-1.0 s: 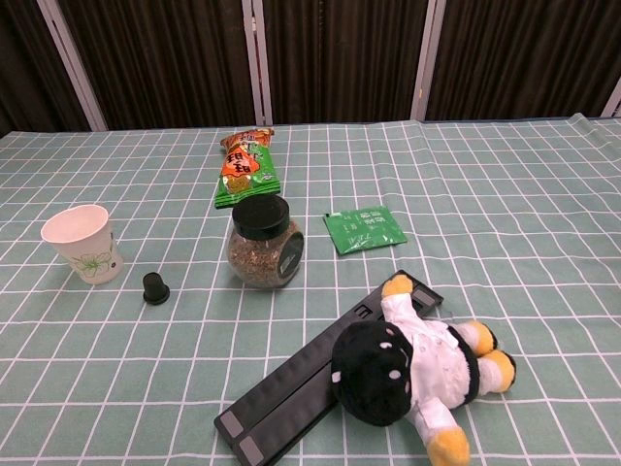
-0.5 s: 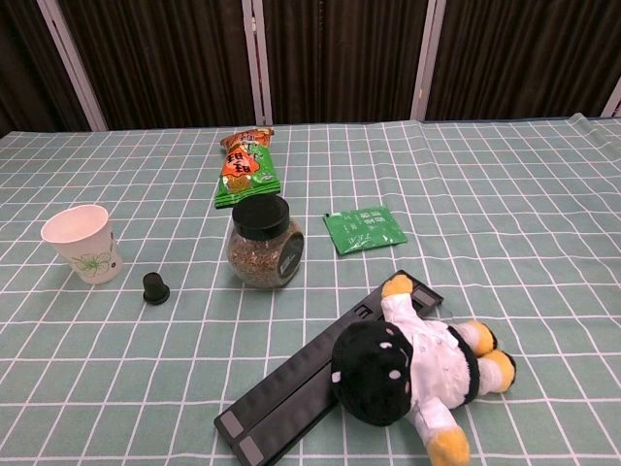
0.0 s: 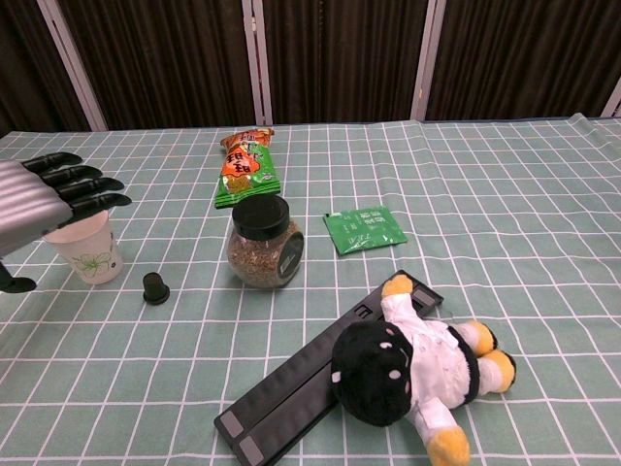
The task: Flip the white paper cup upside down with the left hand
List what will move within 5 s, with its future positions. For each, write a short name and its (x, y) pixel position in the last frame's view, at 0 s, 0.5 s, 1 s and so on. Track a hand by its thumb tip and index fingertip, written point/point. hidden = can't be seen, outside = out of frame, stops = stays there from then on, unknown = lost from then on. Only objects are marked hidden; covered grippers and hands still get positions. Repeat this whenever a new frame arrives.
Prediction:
white paper cup with flower print: (85, 245) (85, 245) (81, 240) (66, 233) (61, 236) (68, 234) (74, 231) (72, 232) (73, 230) (86, 198) (134, 226)
left robot hand: (34, 285)/(130, 201) (63, 269)/(153, 202) (71, 262)/(105, 226) (61, 249)/(74, 211) (57, 245)/(73, 210) (42, 252)/(76, 166) (56, 258)/(126, 173) (67, 263)/(136, 200) (69, 252)/(98, 215) (95, 209)/(95, 162) (137, 228)/(131, 185)

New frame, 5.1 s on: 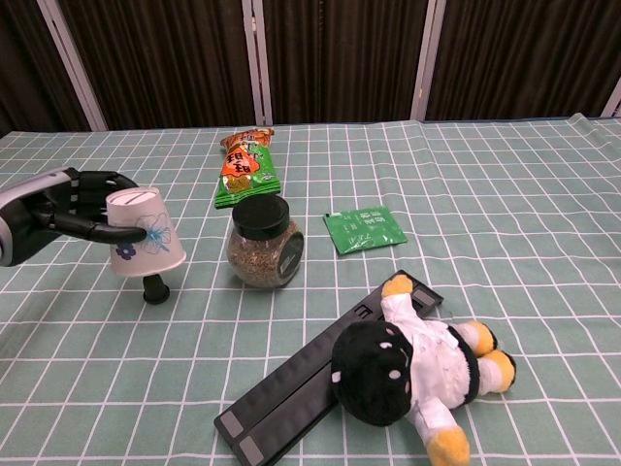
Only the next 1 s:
white paper cup with flower print: (145, 233) (155, 250) (152, 268)
left robot hand: (146, 234)/(140, 192) (157, 253)/(151, 210) (143, 262)/(137, 183)

